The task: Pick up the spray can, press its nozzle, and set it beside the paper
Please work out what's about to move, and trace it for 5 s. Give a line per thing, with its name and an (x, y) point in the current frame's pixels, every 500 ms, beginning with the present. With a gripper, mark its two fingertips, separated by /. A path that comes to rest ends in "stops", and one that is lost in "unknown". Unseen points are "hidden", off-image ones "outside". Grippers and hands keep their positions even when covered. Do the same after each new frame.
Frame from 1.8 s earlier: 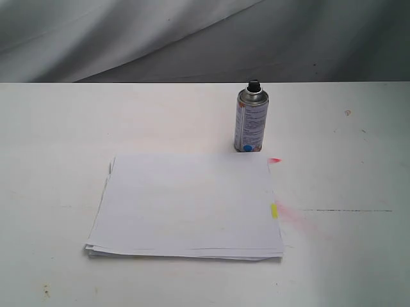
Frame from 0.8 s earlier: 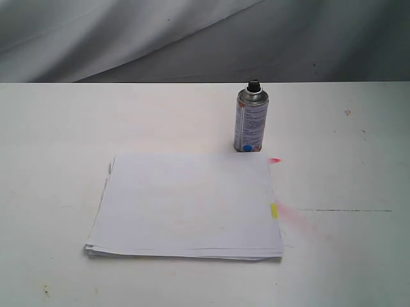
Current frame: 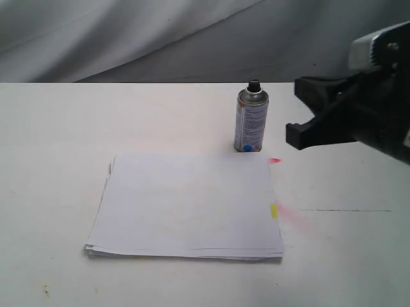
spray can: (251, 118) (251, 118) (251, 118) (251, 118) (251, 118) (251, 118) (251, 116) (251, 113) (251, 109) (259, 103) (273, 95)
robot's right gripper: (298, 88)/(298, 88) (259, 129)/(259, 129) (261, 138)/(261, 138) (249, 144)/(282, 132) (249, 147)/(292, 134) (242, 132)/(283, 120) (235, 129)/(275, 119) (232, 129)/(269, 119) (237, 126)/(265, 119) (242, 89)/(274, 76) (284, 98)/(319, 67)

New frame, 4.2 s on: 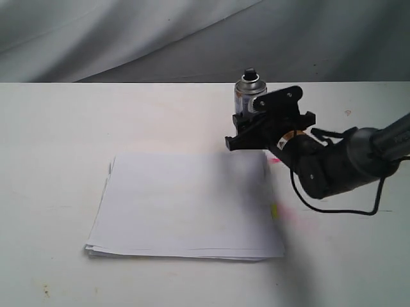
spray can: (250, 107) (265, 99) (279, 91) (286, 92) (267, 124) (262, 143) (263, 148) stops
robot's left gripper: outside outside outside outside outside outside outside outside outside outside (26, 49)/(26, 49)
robot's right gripper: (237, 119)/(265, 110) (252, 79)/(286, 60) (290, 106)/(324, 72) (278, 114)/(308, 75) (254, 143)/(277, 108) (253, 167)/(276, 136) (257, 168)/(272, 134) stops

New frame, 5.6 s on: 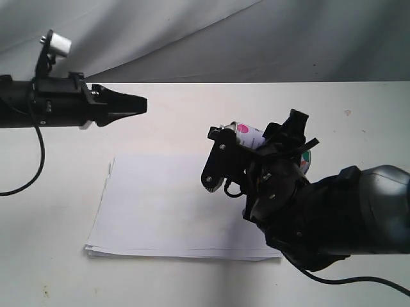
robot's left gripper: (148, 106)/(148, 106) (165, 125)/(165, 125) (201, 124)/(201, 124) (200, 123)/(200, 123) (204, 132)/(204, 132) (204, 129)/(204, 129) (215, 134)/(215, 134) (215, 134)/(215, 134) (216, 134)/(216, 134) (221, 137)/(221, 137) (183, 119)/(183, 119)

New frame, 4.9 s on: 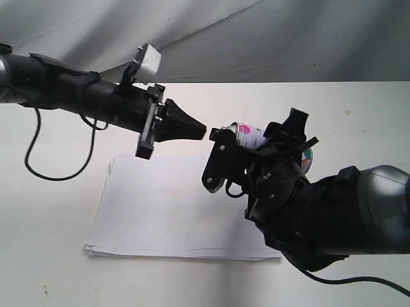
spray can: (265, 146) (278, 118) (305, 85) (338, 57) (347, 53) (356, 48) (351, 49) (323, 88) (304, 123) (297, 140) (295, 147)
robot's left gripper: (206, 133)/(206, 133) (156, 103)/(156, 103) (146, 78)/(146, 78) (143, 79)/(143, 79) stops
robot's right gripper: (260, 167)/(276, 132) (260, 164)/(276, 130) (276, 97)/(321, 66) (317, 74)/(377, 55) (335, 70)/(392, 60) (334, 72)/(392, 59) (335, 52)/(385, 34) (298, 108)/(333, 93) (281, 145)/(312, 132) (280, 156)/(309, 144) (280, 158)/(309, 146)

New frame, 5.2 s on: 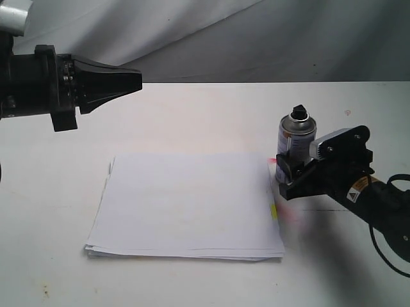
robot's left gripper: (142, 79)/(142, 79) (142, 79)/(142, 79) (142, 79)/(142, 79) (142, 79)/(142, 79) (134, 57)/(134, 57) outside outside outside outside outside outside
robot's right gripper: (280, 158)/(309, 146) (278, 156)/(310, 143) (275, 152)/(313, 136) (281, 108)/(326, 89) (337, 28)/(401, 1) outside outside stops

